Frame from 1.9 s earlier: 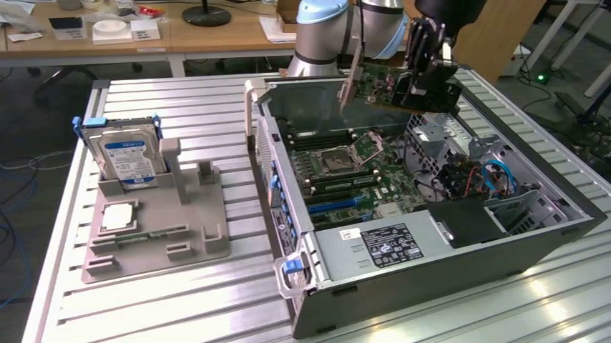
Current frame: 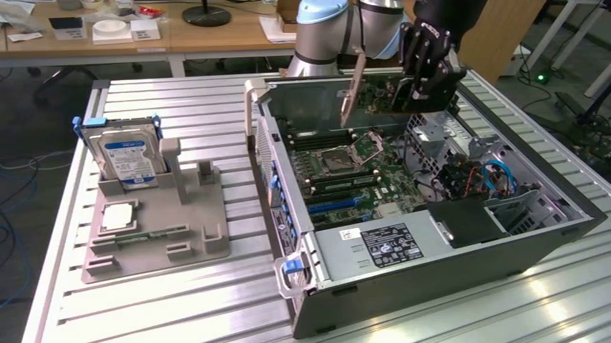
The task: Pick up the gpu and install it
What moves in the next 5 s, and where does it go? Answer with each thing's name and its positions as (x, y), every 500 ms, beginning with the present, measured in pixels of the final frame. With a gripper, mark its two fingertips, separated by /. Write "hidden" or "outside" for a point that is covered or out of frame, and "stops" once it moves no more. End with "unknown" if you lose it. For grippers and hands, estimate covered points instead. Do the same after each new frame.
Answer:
graphics card: (401, 91) (401, 92) (401, 93) (401, 94) (401, 96) (400, 98) (399, 101) (395, 107) (389, 112) (385, 117) (381, 122)
gripper: (403, 101)/(408, 109) (404, 102)/(409, 110) (404, 103)/(409, 110) (403, 103)/(408, 111) (403, 104)/(408, 112) (402, 105)/(407, 113) (401, 109)/(406, 117) (398, 114)/(404, 122) (393, 119)/(398, 127) (387, 123)/(392, 131) (385, 127)/(390, 135)

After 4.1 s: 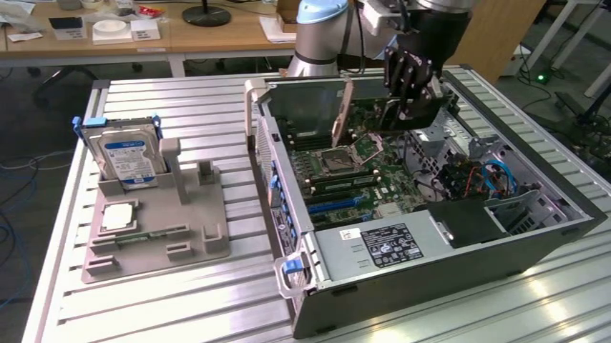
graphics card: (388, 113) (384, 118) (381, 122) (377, 126) (372, 130) (368, 134) (363, 139) (357, 143) (352, 148) (348, 153) (346, 159)
gripper: (391, 120)/(396, 128) (386, 124)/(391, 132) (384, 128)/(389, 136) (381, 132)/(386, 140) (375, 136)/(379, 143) (372, 140)/(376, 148) (365, 145)/(369, 153) (364, 148)/(368, 156) (355, 153)/(359, 161) (355, 159)/(359, 167) (351, 163)/(355, 171)

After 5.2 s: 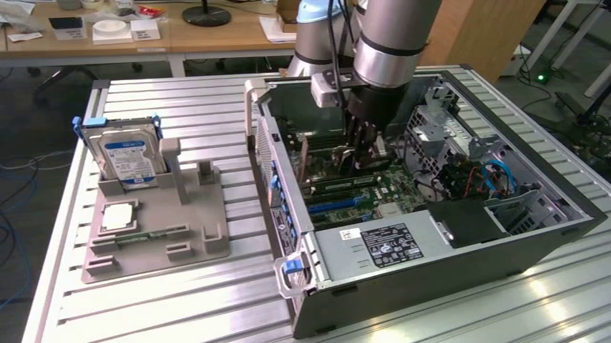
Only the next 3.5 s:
graphics card: (345, 161) (342, 166) (340, 171) (340, 175) (339, 179) (337, 182) (335, 184) (333, 186)
gripper: (351, 165)/(354, 173) (351, 172)/(355, 180) (347, 176)/(350, 185) (345, 180)/(349, 189) (345, 184)/(348, 193) (343, 188)/(346, 196) (341, 189)/(344, 198) (340, 191)/(343, 199)

